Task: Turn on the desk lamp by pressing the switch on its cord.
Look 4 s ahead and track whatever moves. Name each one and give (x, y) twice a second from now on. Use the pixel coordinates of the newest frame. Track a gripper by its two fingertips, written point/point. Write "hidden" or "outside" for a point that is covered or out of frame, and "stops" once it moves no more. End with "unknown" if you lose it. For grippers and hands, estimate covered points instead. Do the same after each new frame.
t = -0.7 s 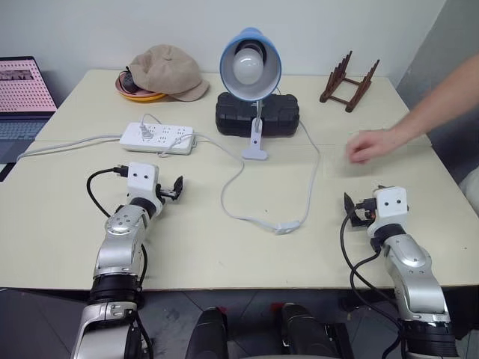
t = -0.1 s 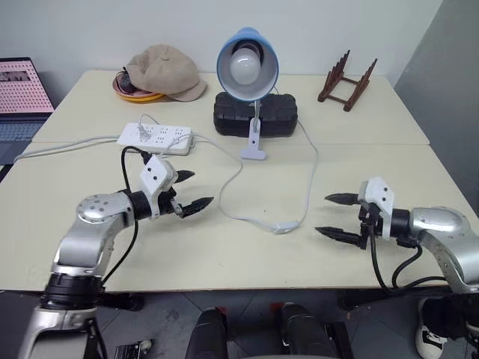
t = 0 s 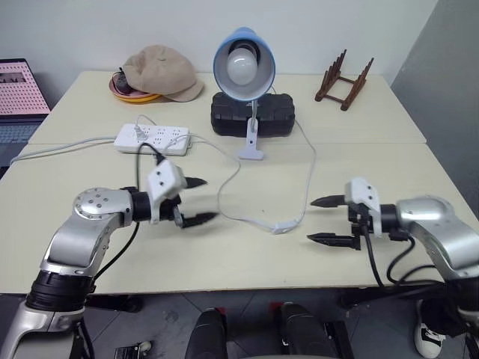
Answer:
white inline cord switch: (286, 227) (285, 228) (283, 217) (276, 199) (271, 199) (271, 200) (274, 200) (278, 200) (282, 199)
left gripper: (219, 213)/(207, 182) (232, 234)/(226, 199) (243, 245)/(239, 208) (256, 231)/(248, 200) (271, 211)/(261, 189) (272, 206)/(265, 191) (266, 205)/(258, 192) (249, 207)/(239, 186) (233, 209)/(221, 179)
right gripper: (307, 236)/(310, 203) (295, 238)/(295, 214) (286, 227)/(286, 212) (280, 209)/(283, 199) (274, 210)/(278, 199) (273, 212)/(278, 200) (277, 211)/(281, 198) (284, 208)/(287, 191) (291, 204)/(294, 185)

